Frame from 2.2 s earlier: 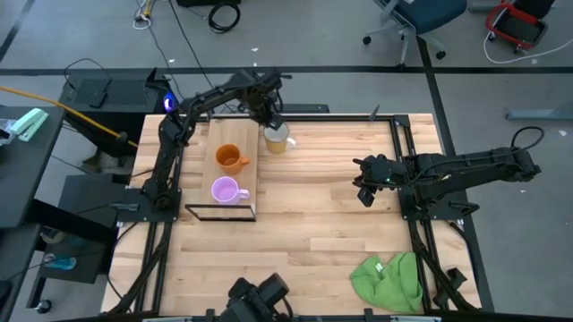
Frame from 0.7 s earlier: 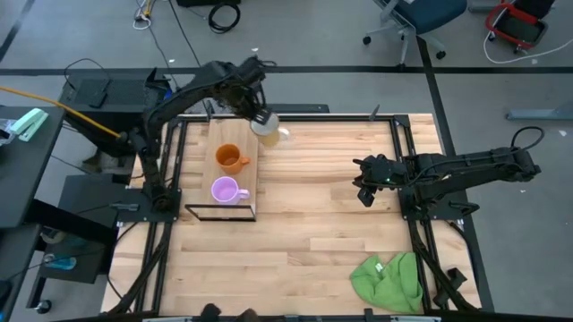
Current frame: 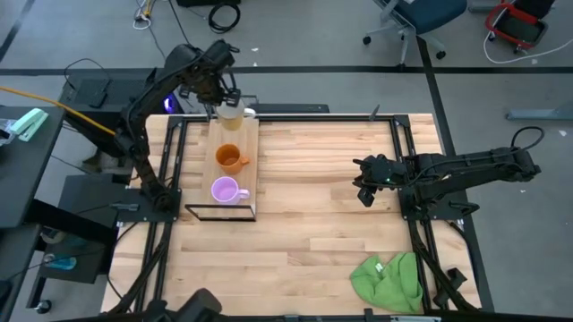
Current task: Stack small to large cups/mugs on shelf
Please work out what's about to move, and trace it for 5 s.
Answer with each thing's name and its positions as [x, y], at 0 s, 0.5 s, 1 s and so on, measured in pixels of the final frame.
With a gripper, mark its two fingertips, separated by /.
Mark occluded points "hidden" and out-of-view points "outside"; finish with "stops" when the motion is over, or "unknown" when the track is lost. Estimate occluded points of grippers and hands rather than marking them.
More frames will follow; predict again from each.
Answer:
yellow and white mug: [231, 114] [234, 115] [235, 121] [235, 121] [234, 125] [232, 129] stops
robot's left gripper: [217, 105]/[217, 105] [220, 105]/[220, 105] [223, 110]/[224, 110] [224, 109]/[225, 110] [224, 112]/[225, 112] [219, 121]/[220, 121] stops

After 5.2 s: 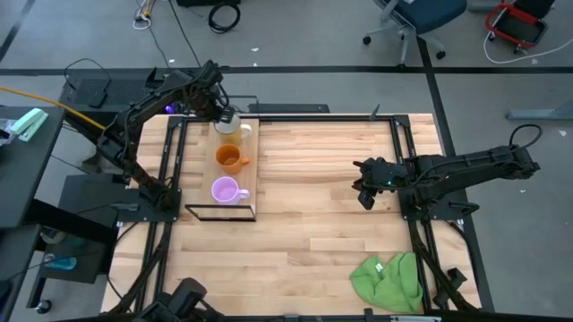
robot's left gripper: [216, 121]/[220, 122] [214, 119]/[219, 120] [203, 104]/[208, 106] [197, 95]/[202, 97] [202, 99]/[207, 101] [209, 108]/[214, 111] [203, 113]/[207, 118] [177, 125]/[178, 130] [155, 131]/[156, 137] [159, 146]/[160, 151] [174, 147]/[174, 153]
robot's right gripper: [352, 187]/[354, 184] [352, 187]/[354, 184] [352, 187]/[354, 184] [348, 186]/[349, 182] [348, 186]/[350, 183] [347, 185]/[349, 183] [344, 175]/[345, 171] [361, 168]/[359, 163] [398, 170]/[393, 165] [427, 188]/[421, 182] [429, 190]/[423, 185]

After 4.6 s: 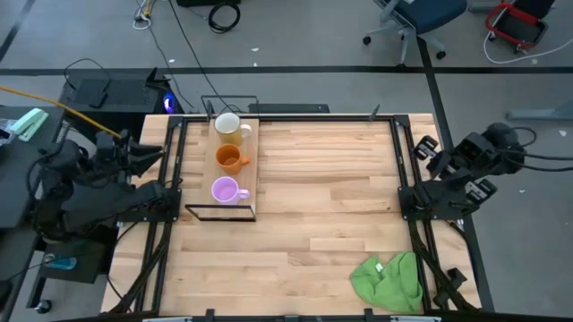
robot's left gripper: [162, 147]/[163, 153] [174, 147]/[174, 153] [174, 147]/[174, 153] [180, 154]/[181, 159] [190, 153]/[191, 158] [203, 153]/[204, 157] [210, 149]/[212, 154] [207, 145]/[210, 149] stops
robot's right gripper: [435, 185]/[429, 180] [426, 191]/[420, 186] [425, 193]/[419, 188] [438, 201]/[431, 197] [444, 201]/[438, 197] [435, 206]/[429, 203] [424, 211]/[418, 207] [414, 216]/[408, 212] [411, 218]/[406, 214] stops

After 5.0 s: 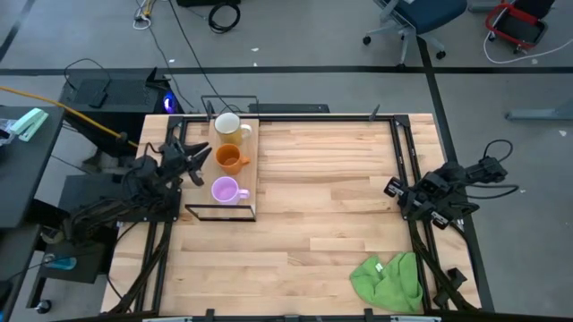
robot's right gripper: [410, 218]/[404, 215] [399, 226]/[394, 222] [397, 226]/[392, 223] [397, 227]/[391, 223] [398, 229]/[393, 225] [382, 212]/[378, 208] [370, 195]/[367, 191] [363, 193]/[361, 188] stops

